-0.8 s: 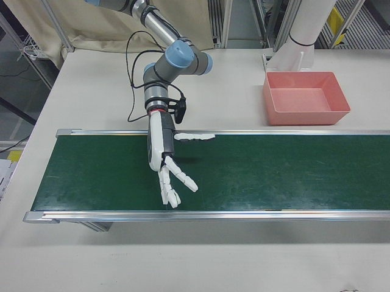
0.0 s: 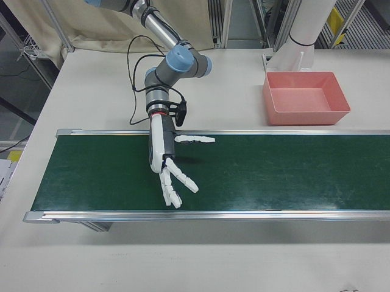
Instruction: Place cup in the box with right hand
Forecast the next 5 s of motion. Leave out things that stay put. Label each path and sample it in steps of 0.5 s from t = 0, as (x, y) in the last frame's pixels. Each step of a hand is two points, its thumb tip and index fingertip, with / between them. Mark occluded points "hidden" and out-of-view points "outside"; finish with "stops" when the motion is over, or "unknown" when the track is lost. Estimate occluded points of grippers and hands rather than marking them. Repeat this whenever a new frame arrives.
blue plastic cup: hidden hidden hidden hidden hidden (376, 162) (346, 162) (315, 161) (280, 161) (249, 160) (220, 160)
white five-fingered robot hand: (214, 140)/(197, 191) (217, 137)/(202, 189) (219, 137)/(205, 189) (220, 141)/(205, 188) (219, 138)/(206, 187) (219, 136)/(206, 187) (218, 137)/(205, 188) (218, 138)/(205, 188) (217, 137)/(204, 188) (215, 140)/(203, 186) (212, 144)/(200, 183)

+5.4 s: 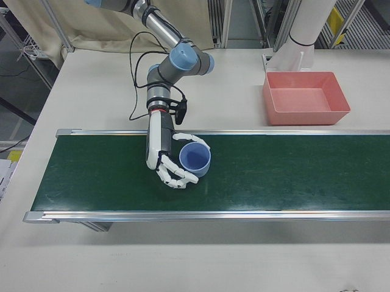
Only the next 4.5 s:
blue plastic cup: (195, 159) (219, 132) (246, 104) (300, 80) (307, 81) (308, 86) (308, 91) (308, 90) stops
white five-fingered robot hand: (209, 148)/(197, 181) (226, 115)/(224, 151) (245, 83)/(253, 121) (297, 65)/(311, 94) (306, 58)/(322, 89) (309, 53)/(328, 87) (312, 49)/(333, 85) (239, 61)/(241, 100) (164, 73)/(147, 115) (113, 81)/(84, 125)

